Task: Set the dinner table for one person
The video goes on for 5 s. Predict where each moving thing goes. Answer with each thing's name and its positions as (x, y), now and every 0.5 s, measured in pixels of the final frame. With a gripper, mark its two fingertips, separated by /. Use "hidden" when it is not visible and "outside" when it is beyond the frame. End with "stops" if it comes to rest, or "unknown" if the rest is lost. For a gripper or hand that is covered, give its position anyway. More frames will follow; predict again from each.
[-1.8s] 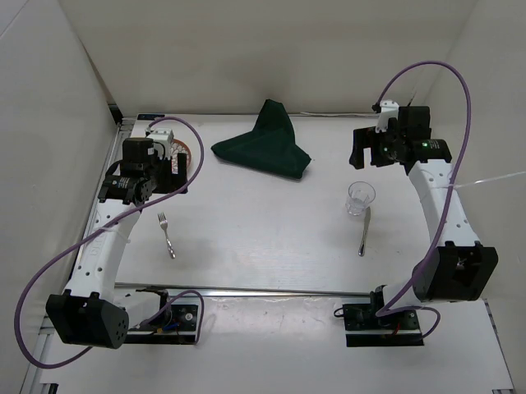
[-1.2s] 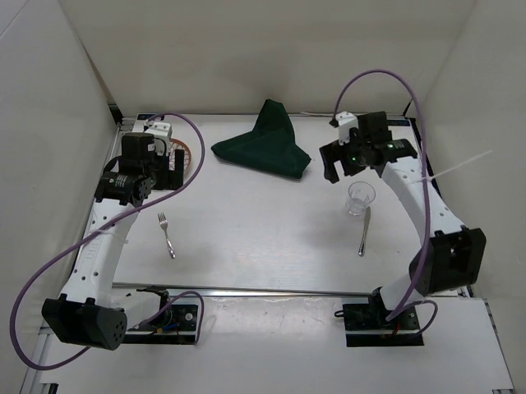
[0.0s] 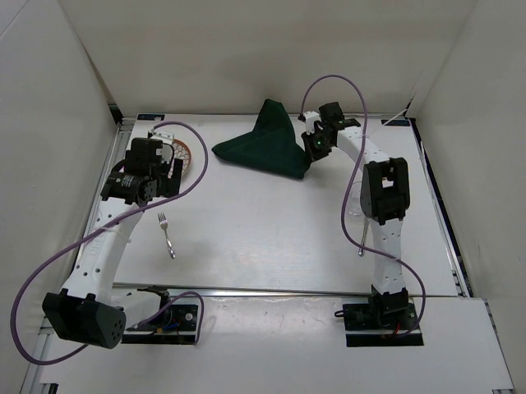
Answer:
dark green cloth placemat: (264, 146) (261, 152) (258, 160) (248, 175) (244, 180) stops
robot's left gripper: (139, 183)/(170, 188) (140, 183)/(170, 188) (137, 185)/(168, 190) (135, 189)/(166, 194) (133, 192)/(164, 196) (156, 198)/(185, 203) (184, 211)/(208, 216) (182, 216)/(204, 218) (194, 217)/(204, 217) (205, 220)/(205, 220) (207, 223)/(207, 223)
robot's right gripper: (306, 162)/(306, 162) (285, 173)/(285, 173) (256, 208)/(256, 208) (246, 231)/(244, 221) (223, 215)/(229, 194) (235, 169)/(249, 158) (230, 184)/(245, 171) (230, 189)/(246, 177) (227, 191)/(241, 178) (227, 203)/(241, 189) (235, 194)/(235, 194)

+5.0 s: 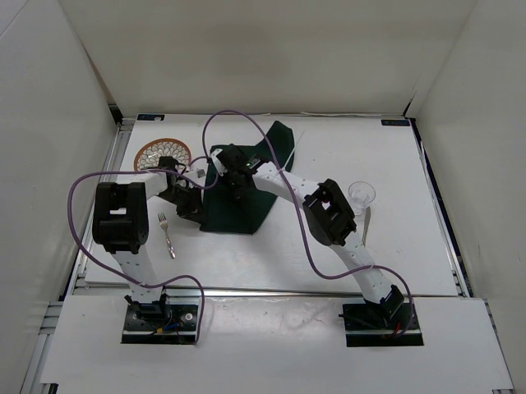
dark green cloth placemat: (245, 181) (251, 185) (257, 188) (261, 191) (261, 192) (265, 194) stops
robot's right gripper: (235, 194)/(235, 194) (248, 196)/(248, 196) (292, 198)/(303, 190) (277, 183)/(291, 173) (277, 189)/(277, 189) (298, 201)/(298, 201) (319, 211)/(319, 211) (288, 190)/(288, 190) (289, 195)/(289, 195) (321, 227)/(321, 227) (319, 211)/(320, 210)

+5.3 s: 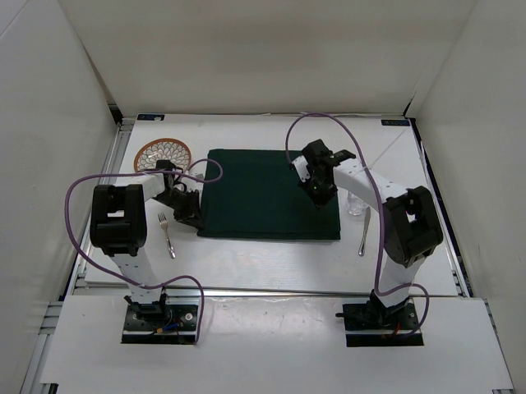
patterned plate with brown rim: (163, 160) (163, 160) (163, 160) (163, 160) (163, 160) (163, 160) (165, 159) (169, 157) (176, 151) (193, 149) (244, 167)
robot's left gripper: (204, 227)/(205, 227) (204, 229)/(208, 228) (195, 220)/(213, 218) (165, 187)/(188, 186) (140, 172)/(161, 163) (135, 183)/(153, 170) (135, 177)/(151, 165) (148, 166)/(149, 166) (155, 171)/(155, 170) (174, 150)/(174, 150) (248, 164)/(249, 164)
robot's right gripper: (318, 208)/(319, 207) (319, 207)/(323, 205) (320, 207)/(324, 204) (311, 208)/(327, 195) (307, 190)/(323, 176) (307, 190)/(322, 176) (305, 183)/(320, 169) (306, 181)/(320, 168) (311, 184)/(332, 167) (335, 180)/(360, 165) (353, 175)/(382, 162)

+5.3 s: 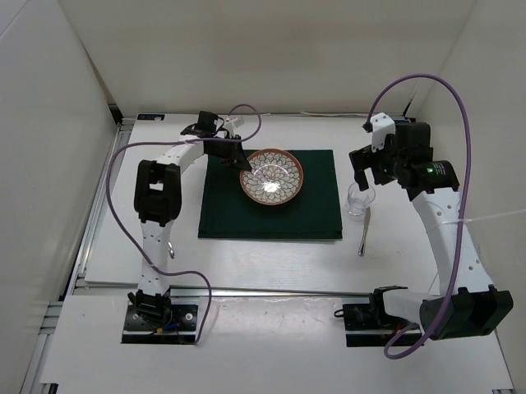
clear drinking glass: (360, 199) (360, 199) (360, 199) (360, 199) (360, 199) (360, 199) (355, 184) (333, 158) (319, 154) stops
robot's left gripper: (251, 169)/(252, 169) (253, 173)/(253, 173) (253, 181)/(253, 181) (250, 179)/(257, 177) (243, 164)/(258, 163) (190, 147)/(212, 149) (162, 160)/(185, 160) (160, 173)/(183, 172) (157, 174)/(181, 174) (157, 177)/(181, 177) (158, 179)/(181, 179)
robot's right gripper: (356, 177)/(385, 164) (355, 178)/(383, 166) (355, 178)/(383, 166) (354, 179)/(382, 166) (348, 189)/(368, 178) (344, 199)/(354, 192) (348, 197)/(349, 197) (325, 153)/(326, 153) (309, 162)/(310, 162) (309, 161)/(309, 161) (302, 165)/(314, 152)

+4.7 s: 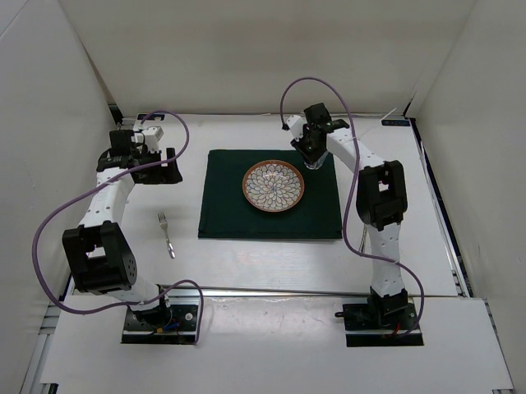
silver table knife: (365, 231) (365, 231) (365, 231) (365, 231) (365, 231) (365, 231) (365, 231) (365, 230) (364, 228) (361, 223) (343, 211)
robot's left gripper: (158, 178)/(181, 178) (153, 184)/(178, 184) (116, 182)/(147, 180) (114, 190)/(145, 186) (116, 187)/(146, 184) (116, 190)/(146, 189) stops
robot's right gripper: (307, 162)/(310, 159) (302, 158)/(321, 140) (339, 195)/(364, 193) (359, 228)/(381, 233) (359, 231)/(374, 235) (360, 235)/(372, 237) (364, 237)/(367, 238) (364, 238)/(365, 238) (364, 233)/(365, 234) (361, 231)/(363, 231) (345, 218)/(346, 218)

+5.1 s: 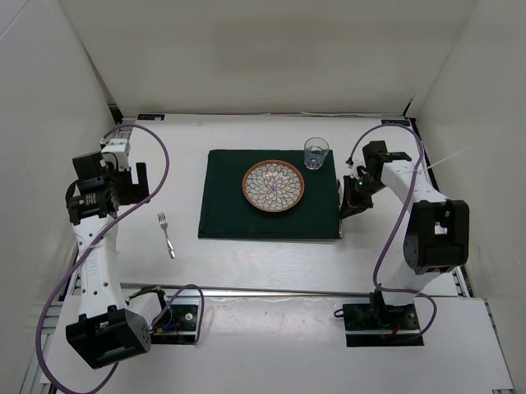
silver table knife: (339, 209) (329, 205) (326, 202) stops
silver fork: (166, 235) (166, 235) (166, 235) (166, 235) (166, 235) (166, 235) (166, 235) (166, 235) (166, 235) (160, 233) (155, 227)
robot's left gripper: (116, 191)/(147, 190) (115, 191)/(146, 190) (116, 192)/(146, 191) (116, 193)/(147, 192) (116, 193)/(147, 192) (116, 193)/(147, 192) (118, 194)/(149, 193) (145, 213)/(172, 214) (154, 231)/(178, 223) (159, 231)/(160, 230) (154, 216)/(154, 216)
robot's right gripper: (341, 216)/(342, 216) (329, 211)/(330, 211) (327, 209)/(328, 209) (325, 205)/(326, 206) (324, 207)/(325, 207) (324, 206)/(326, 206) (318, 202)/(331, 206) (318, 217)/(341, 210) (334, 207)/(359, 197) (351, 158)/(381, 150) (363, 158)/(394, 150)

